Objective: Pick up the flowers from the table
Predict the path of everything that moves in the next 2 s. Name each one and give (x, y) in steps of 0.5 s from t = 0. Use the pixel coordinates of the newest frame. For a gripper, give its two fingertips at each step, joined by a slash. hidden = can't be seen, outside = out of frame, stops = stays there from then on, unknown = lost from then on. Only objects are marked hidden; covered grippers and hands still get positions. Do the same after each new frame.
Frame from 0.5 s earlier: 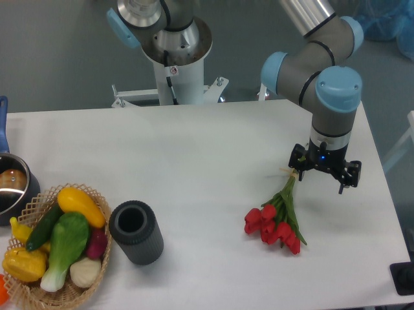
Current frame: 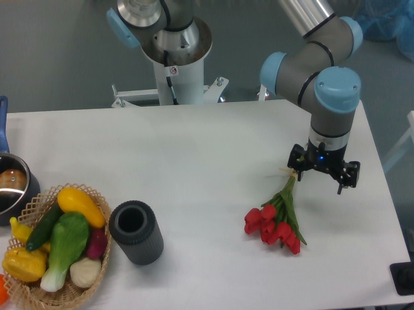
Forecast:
gripper: (338, 189)/(302, 177) (323, 189)/(289, 177) (306, 192)/(274, 178) (288, 200)/(267, 189) (277, 198)/(277, 198)

